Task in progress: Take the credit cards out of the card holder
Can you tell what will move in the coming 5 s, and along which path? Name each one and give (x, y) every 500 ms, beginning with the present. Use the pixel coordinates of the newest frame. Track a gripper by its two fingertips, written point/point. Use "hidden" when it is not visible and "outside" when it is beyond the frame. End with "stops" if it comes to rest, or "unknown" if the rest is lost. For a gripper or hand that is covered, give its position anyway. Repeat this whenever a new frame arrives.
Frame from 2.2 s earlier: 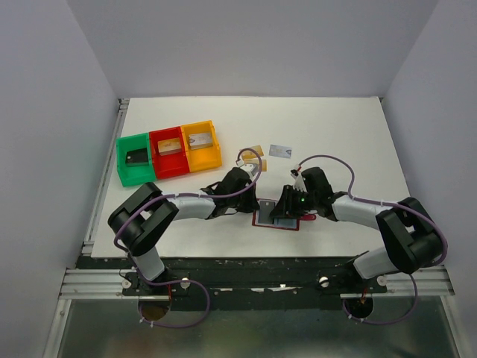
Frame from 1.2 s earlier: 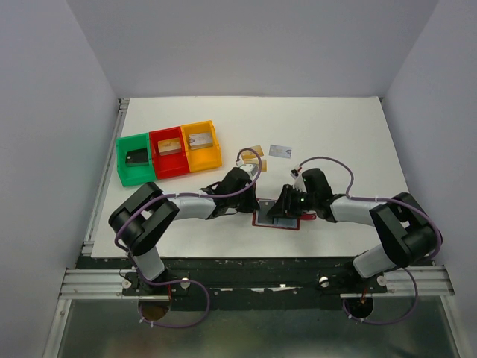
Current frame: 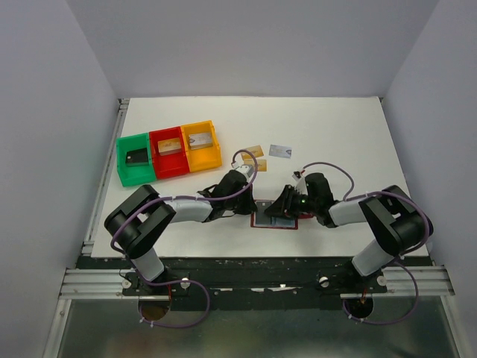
black credit card: (264, 213) (264, 213) (264, 214) (266, 215) (267, 214) (269, 214) (271, 213) (276, 212) (284, 209) (288, 209) (279, 218)
robot's left gripper: (258, 209)/(258, 209) (258, 209)/(258, 209) (257, 209)/(257, 209) (257, 209)/(257, 209) (256, 209)/(256, 209) (256, 209)/(256, 209) (256, 208)/(256, 208) (254, 208)/(254, 208) (250, 208)/(250, 208) (243, 199)/(257, 200) (246, 185)/(255, 194)
robot's right gripper: (265, 211)/(268, 214) (261, 212)/(264, 215) (263, 215)/(266, 217) (265, 215)/(267, 216) (266, 214)/(269, 215) (269, 214)/(270, 215) (271, 214)/(272, 214) (276, 213)/(276, 213) (283, 214)/(283, 214) (293, 205)/(293, 205) (276, 212)/(276, 212)

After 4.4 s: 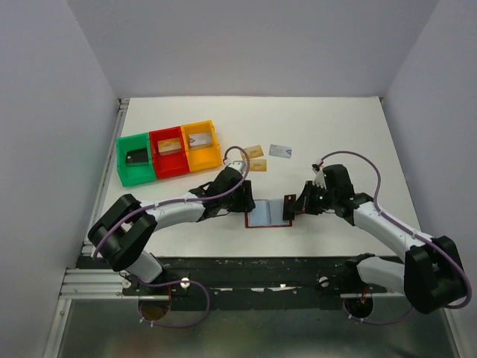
black credit card: (289, 207) (280, 216) (273, 224) (271, 223) (269, 220) (264, 195) (260, 171) (267, 168) (277, 167) (305, 158) (313, 155)
robot's left gripper: (243, 204)/(255, 205) (240, 180)/(252, 185) (259, 196)/(260, 207) (264, 214)/(264, 220) (264, 219)/(264, 219) (251, 177)/(251, 177) (247, 165)/(247, 165) (253, 172)/(253, 172) (254, 172)/(254, 173) (226, 159)/(236, 161) (220, 175)/(233, 175)
robot's right gripper: (291, 209)/(291, 209) (282, 205)/(282, 205) (275, 225)/(275, 225) (272, 227)/(272, 227) (274, 225)/(279, 215) (280, 200)/(290, 195) (275, 188)/(281, 185) (271, 181)/(276, 179) (276, 177)/(276, 177) (310, 155)/(310, 155) (314, 152)/(314, 152)

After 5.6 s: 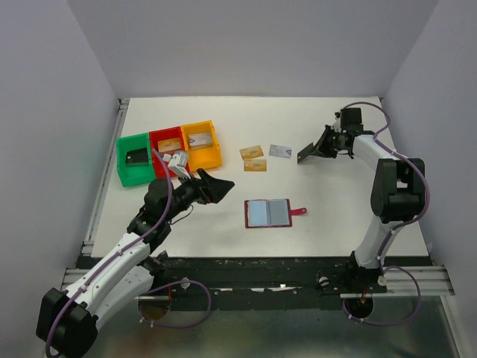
robot's left gripper: (219, 181)/(233, 182) (219, 182)/(234, 183) (218, 183)/(233, 183) (219, 186)/(234, 183) (245, 192)/(261, 194) (247, 198)/(261, 201) (263, 202)/(272, 205) (267, 208)/(277, 211) (268, 208)/(280, 213) stops
robot's right gripper: (310, 153)/(310, 153) (313, 153)/(317, 155) (318, 158)/(325, 162) (295, 187)/(307, 190) (297, 206)/(307, 208) (297, 209)/(297, 209) (294, 204)/(294, 204) (291, 207)/(291, 207) stops

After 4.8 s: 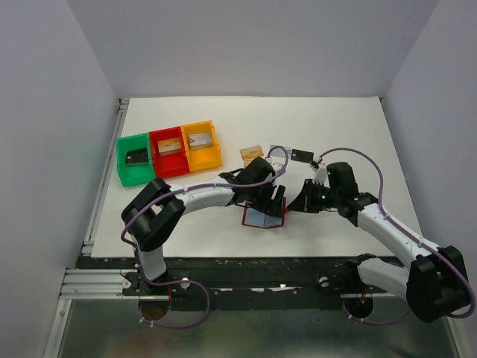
red card holder: (265, 213) (265, 213) (267, 207) (267, 208) (268, 208) (268, 209) (269, 210) (271, 211) (275, 213) stops
robot's left gripper: (268, 210)/(281, 216) (268, 211)/(282, 217) (265, 207)/(278, 212) (262, 202)/(275, 207) (264, 206)/(278, 213) (264, 208)/(278, 215) (259, 205)/(273, 211) (244, 191)/(261, 196) (268, 202)/(282, 211) (273, 207)/(287, 218) (273, 208)/(287, 219)
robot's right gripper: (289, 207)/(289, 207) (289, 207)/(289, 207) (289, 206)/(289, 206) (289, 206)/(289, 206) (289, 205)/(289, 205) (290, 207)/(290, 207) (290, 208)/(290, 208) (295, 210)/(295, 210) (300, 210)/(300, 210) (298, 206)/(298, 206) (298, 206)/(298, 206)

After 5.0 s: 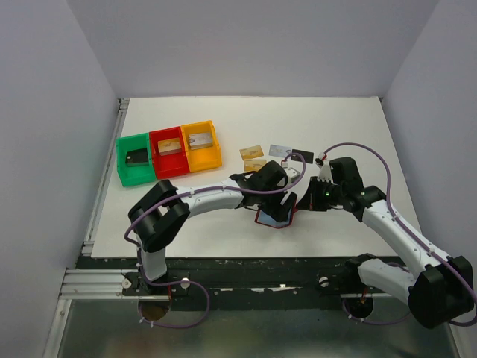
robot's left gripper: (273, 208)/(287, 219) (274, 208)/(288, 219) (274, 208)/(289, 218) (272, 206)/(287, 215) (273, 205)/(288, 215) (276, 208)/(290, 218) (264, 204)/(280, 212) (251, 198)/(268, 204) (257, 191)/(260, 192) (267, 195)/(267, 195) (268, 199)/(268, 199)
robot's right gripper: (298, 206)/(298, 206) (297, 206)/(297, 206) (297, 207)/(297, 207) (297, 207)/(297, 207) (297, 207)/(297, 207) (297, 207)/(297, 207) (297, 207)/(297, 207) (296, 207)/(303, 208) (293, 194)/(297, 194) (276, 199)/(280, 201) (274, 204)/(278, 206)

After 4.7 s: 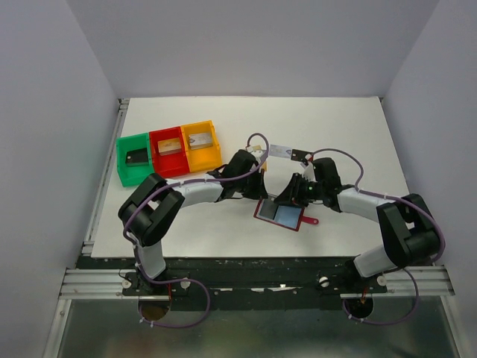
robot's left gripper: (268, 196)/(268, 196) (268, 200)/(268, 200) (267, 200)/(267, 200) (266, 200)/(266, 200) (266, 201)/(266, 201) (264, 201)/(264, 201) (260, 206)/(260, 206) (259, 208)/(259, 208) (259, 208)/(259, 208) stops
robot's right gripper: (275, 201)/(279, 202) (274, 204)/(278, 206) (274, 204)/(279, 207) (274, 205)/(279, 209) (272, 206)/(276, 209) (271, 208)/(271, 208) (271, 206)/(271, 206) (271, 210)/(271, 210) stops

